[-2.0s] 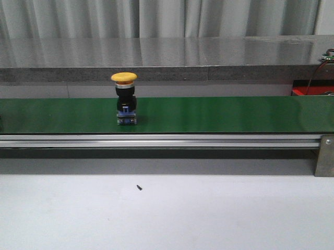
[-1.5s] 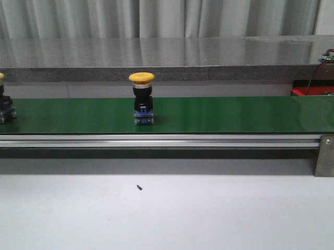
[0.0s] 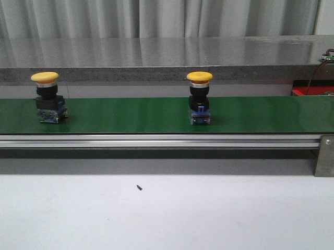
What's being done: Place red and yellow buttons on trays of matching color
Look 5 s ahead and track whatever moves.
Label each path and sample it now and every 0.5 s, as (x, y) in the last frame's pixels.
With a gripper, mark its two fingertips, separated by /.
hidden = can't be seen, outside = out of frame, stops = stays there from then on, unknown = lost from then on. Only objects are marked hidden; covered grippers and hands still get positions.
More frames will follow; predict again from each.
yellow push button: (200, 98) (220, 98) (242, 98) (260, 98) (289, 71) hidden hidden hidden hidden hidden hidden
yellow push button: (50, 98) (68, 98) (89, 97) (106, 97) (122, 97) (140, 97) (158, 97) (178, 97) (199, 97) (220, 97) (240, 96)
robot's right gripper: outside (329, 25)/outside (248, 60)/(278, 61) (247, 91)/(271, 90) (276, 65)/(294, 66) outside outside outside outside outside (327, 28)/outside

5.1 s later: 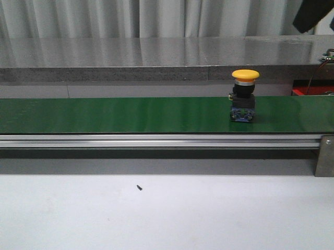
yellow push button: (244, 96) (263, 96) (284, 97) (305, 94) (323, 81) hidden hidden hidden hidden hidden hidden
robot's right gripper: (308, 28)/outside (272, 44)/(300, 46) (263, 86)/(289, 85) (294, 104)/(312, 101) outside outside outside outside outside outside outside

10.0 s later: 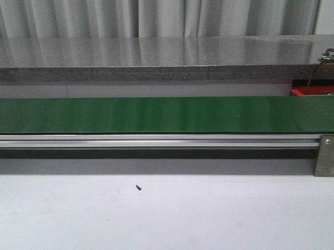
yellow push button: hidden hidden hidden hidden hidden hidden hidden hidden (3, 103) (7, 98) (20, 95)

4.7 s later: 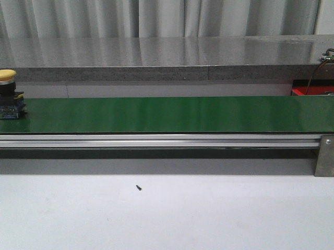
yellow push button: (9, 95) (27, 95) (44, 94) (62, 94) (81, 94) (99, 94) (116, 94) (134, 94) (152, 94) (169, 94) (188, 94)
red push button: hidden hidden hidden hidden hidden hidden hidden hidden hidden (4, 100) (13, 94)

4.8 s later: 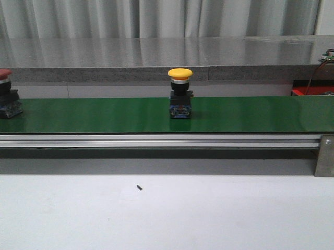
yellow push button: (181, 94) (198, 93) (215, 93) (233, 93) (251, 93) (265, 91) (267, 82) hidden hidden hidden hidden
red push button: (7, 94) (21, 94) (36, 94) (52, 93) (69, 93) (85, 93) (103, 93) (121, 93) (139, 93) (155, 93) (172, 92)
robot's right gripper: outside outside outside (306, 29)/outside (253, 62)/(284, 65) (258, 89)/(276, 89) (293, 54)/(313, 57) outside stops

